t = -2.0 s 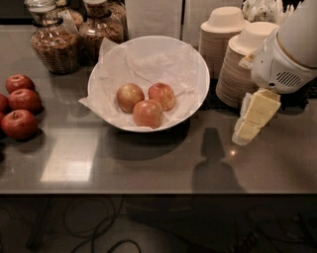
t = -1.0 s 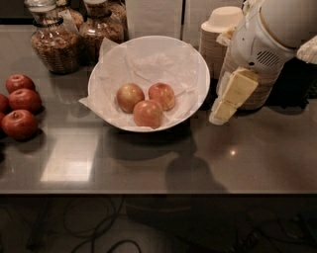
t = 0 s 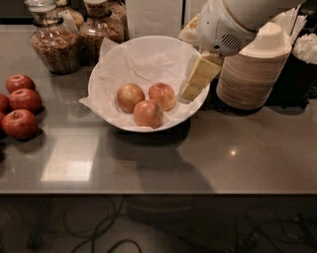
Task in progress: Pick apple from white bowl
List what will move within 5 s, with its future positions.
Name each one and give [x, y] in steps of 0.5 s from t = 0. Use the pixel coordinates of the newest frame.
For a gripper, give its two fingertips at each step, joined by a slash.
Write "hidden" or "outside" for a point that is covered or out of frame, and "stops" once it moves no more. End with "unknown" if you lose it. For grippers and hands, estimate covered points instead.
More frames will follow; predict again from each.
robot gripper with yellow fingers: [183, 101]/[180, 37] [184, 103]/[181, 36] [184, 104]/[181, 36] [180, 109]/[178, 36] [171, 108]/[170, 42] [166, 106]/[165, 47] [161, 103]/[160, 53] [152, 104]/[152, 55] [143, 103]/[148, 59] [137, 105]/[144, 63] [130, 108]/[141, 67]

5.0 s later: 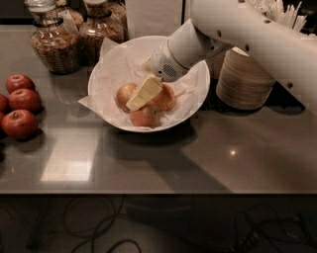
pinkish-red apple: [145, 115] [144, 114] [147, 114] [148, 115] [149, 114] [150, 114] [151, 113] stops
robot gripper with yellow fingers: [130, 108]/[141, 67] [124, 106]/[137, 65] [124, 109]/[138, 64] [125, 109]/[138, 67] [125, 109]/[137, 71] [125, 108]/[134, 75] [125, 107]/[132, 80] [127, 106]/[132, 81] [127, 106]/[132, 81] [128, 105]/[132, 80] [130, 100]/[133, 78]

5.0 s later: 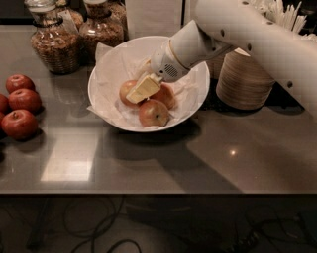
red-yellow apple: [133, 94] [139, 87] [137, 92] [134, 99] stops
robot gripper with yellow fingers: [130, 100]/[133, 78] [138, 79]/[136, 69] [144, 67]/[140, 60] [147, 63]/[143, 57] [144, 69]/[139, 63] [136, 89]/[137, 68] [132, 108]/[141, 64] [132, 107]/[139, 69] [130, 105]/[134, 77] [129, 107]/[135, 79] [128, 108]/[135, 80]

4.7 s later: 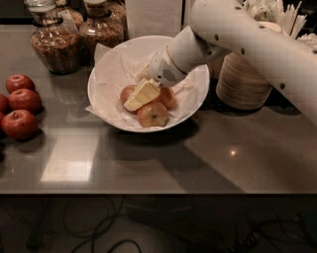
robot gripper with yellow fingers: [128, 108]/[135, 80] [128, 109]/[136, 80] [131, 113]/[138, 79] [132, 117]/[140, 79] [130, 112]/[136, 81] [129, 108]/[134, 84] [129, 109]/[134, 85] [129, 110]/[135, 85] [130, 116]/[139, 82] [132, 117]/[140, 81] [131, 114]/[138, 83]

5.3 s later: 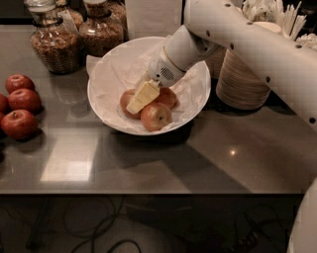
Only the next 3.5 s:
red-yellow apple: [134, 104] [136, 103] [136, 103] [139, 101] [143, 97] [145, 87] [146, 84] [146, 74]
red-orange apple: [164, 99] [165, 98] [166, 98] [169, 97] [173, 97] [166, 98] [160, 98] [160, 98]
white paper liner: [144, 90] [146, 90] [147, 90] [149, 90] [153, 90] stops
robot gripper with yellow fingers: [130, 111]/[136, 86] [132, 110]/[138, 86] [133, 109]/[139, 85] [136, 107]/[142, 83] [141, 103]/[146, 80] [144, 95]/[146, 70] [144, 90]/[144, 66] [143, 81]/[144, 56]

